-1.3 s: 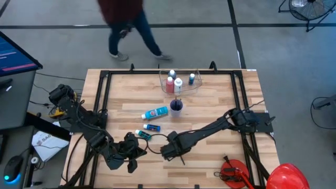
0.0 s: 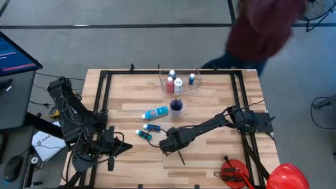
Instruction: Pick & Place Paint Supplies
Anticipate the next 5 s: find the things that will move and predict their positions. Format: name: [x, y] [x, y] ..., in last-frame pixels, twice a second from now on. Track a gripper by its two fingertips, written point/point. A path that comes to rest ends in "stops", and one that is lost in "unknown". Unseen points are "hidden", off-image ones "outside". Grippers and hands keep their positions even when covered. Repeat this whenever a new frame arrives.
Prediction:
thin paintbrush: [180, 154] [177, 152] [174, 150] [171, 149] hidden [176, 94] hidden hidden hidden hidden hidden
robot's right gripper: [174, 146]/[179, 143] [177, 145]/[180, 144] [179, 145]/[179, 145] [159, 138]/[159, 138] [152, 90]/[152, 90] [164, 77]/[164, 77] [175, 88]/[175, 88] [177, 93]/[177, 93] [176, 94]/[179, 93] [176, 96]/[180, 94] [171, 99]/[175, 96]

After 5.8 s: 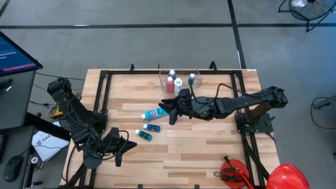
robot's left gripper: [137, 144]/[137, 144] [140, 140]/[140, 140] [147, 137]/[147, 137] [150, 127]/[150, 128] [148, 111]/[151, 114] [143, 113]/[146, 116] [149, 111]/[151, 115] [151, 111]/[154, 118] [152, 110]/[155, 118] [152, 114]/[155, 119] [152, 119]/[153, 124]
robot's right gripper: [159, 104]/[161, 101] [157, 116]/[158, 112] [162, 130]/[163, 126] [175, 120]/[177, 116] [183, 107]/[185, 102] [176, 102]/[177, 98] [174, 104]/[174, 100] [174, 106]/[175, 102] [175, 107]/[176, 103] [176, 107]/[177, 103] [175, 112]/[175, 108]

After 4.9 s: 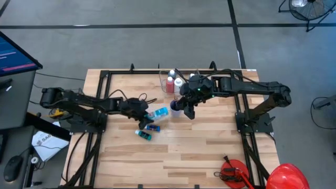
large turquoise paint bottle: [155, 114] [158, 120] [160, 123] [160, 128] [161, 127] [162, 127] [162, 128] [159, 119] [158, 94] [152, 81] [151, 80]
robot's left gripper: [152, 116]/[154, 121] [154, 123]/[155, 127] [156, 126]/[157, 130] [156, 130]/[156, 134] [157, 130]/[157, 134] [158, 129]/[159, 133] [159, 129]/[159, 134] [158, 120]/[158, 125] [150, 93]/[151, 99] [147, 79]/[146, 86] [145, 74]/[145, 81]
robot's right gripper: [176, 109]/[176, 105] [170, 121]/[170, 116] [164, 133]/[163, 125] [164, 125]/[164, 116] [168, 130]/[168, 122] [169, 134]/[169, 125] [169, 133]/[169, 127] [167, 125]/[167, 119] [165, 103]/[165, 98] [159, 92]/[159, 87] [157, 94]/[157, 89]

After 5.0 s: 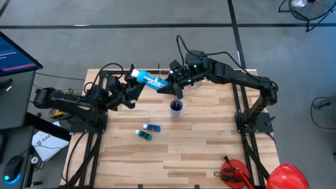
large turquoise paint bottle: [151, 80] [151, 84] [151, 83] [152, 84] [154, 86] [158, 92] [159, 102] [160, 108] [160, 112] [160, 115] [160, 115]
robot's left gripper: [145, 74]/[145, 81] [146, 69]/[147, 76] [151, 71]/[151, 78] [152, 72]/[151, 78] [153, 75]/[153, 78] [159, 86]/[159, 89] [162, 96]/[161, 99] [163, 106]/[162, 110] [163, 107]/[162, 111] [163, 110]/[162, 114] [164, 110]/[163, 114]
robot's right gripper: [157, 94]/[157, 89] [157, 95]/[158, 91] [157, 94]/[157, 89] [156, 93]/[157, 88] [158, 94]/[159, 89] [163, 100]/[164, 95] [168, 104]/[169, 99] [164, 95]/[164, 91] [160, 101]/[159, 95] [153, 100]/[154, 95] [153, 105]/[153, 100]

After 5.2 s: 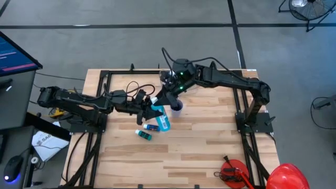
large turquoise paint bottle: [161, 115] [161, 116] [162, 117] [162, 117] [162, 116] [163, 115] [163, 113] [171, 96] [182, 75] [194, 61] [191, 67]
robot's left gripper: [164, 110]/[163, 114] [164, 111]/[164, 115] [166, 112]/[165, 115] [166, 112]/[165, 116] [166, 112]/[165, 115] [166, 112]/[165, 115] [166, 109]/[166, 114] [165, 105]/[166, 111] [165, 104]/[166, 110] [164, 102]/[167, 107] [164, 102]/[167, 106]
robot's right gripper: [154, 105]/[154, 100] [154, 105]/[154, 100] [156, 106]/[157, 100] [156, 107]/[156, 104] [156, 106]/[156, 103] [156, 103]/[156, 100] [157, 101]/[157, 99] [162, 94]/[163, 91] [181, 63]/[182, 60] [195, 50]/[198, 47] [192, 60]/[195, 58]

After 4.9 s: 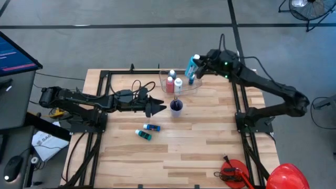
large turquoise paint bottle: [192, 67] [190, 69] [185, 73] [182, 77] [183, 78] stops
robot's left gripper: [164, 102]/[167, 106] [164, 103]/[167, 106] [164, 105]/[167, 108] [164, 107]/[167, 110] [164, 107]/[166, 110] [163, 108]/[166, 111] [163, 108]/[166, 111] [163, 108]/[166, 111] [163, 107]/[166, 111] [162, 112]/[165, 117] [151, 133]/[152, 141]
robot's right gripper: [193, 59]/[196, 56] [193, 61]/[195, 60] [184, 66]/[187, 65] [181, 71]/[183, 69] [181, 73]/[184, 71] [180, 74]/[182, 72] [178, 76]/[185, 71] [176, 71]/[183, 66] [179, 62]/[186, 56] [178, 84]/[182, 77] [168, 117]/[168, 110]

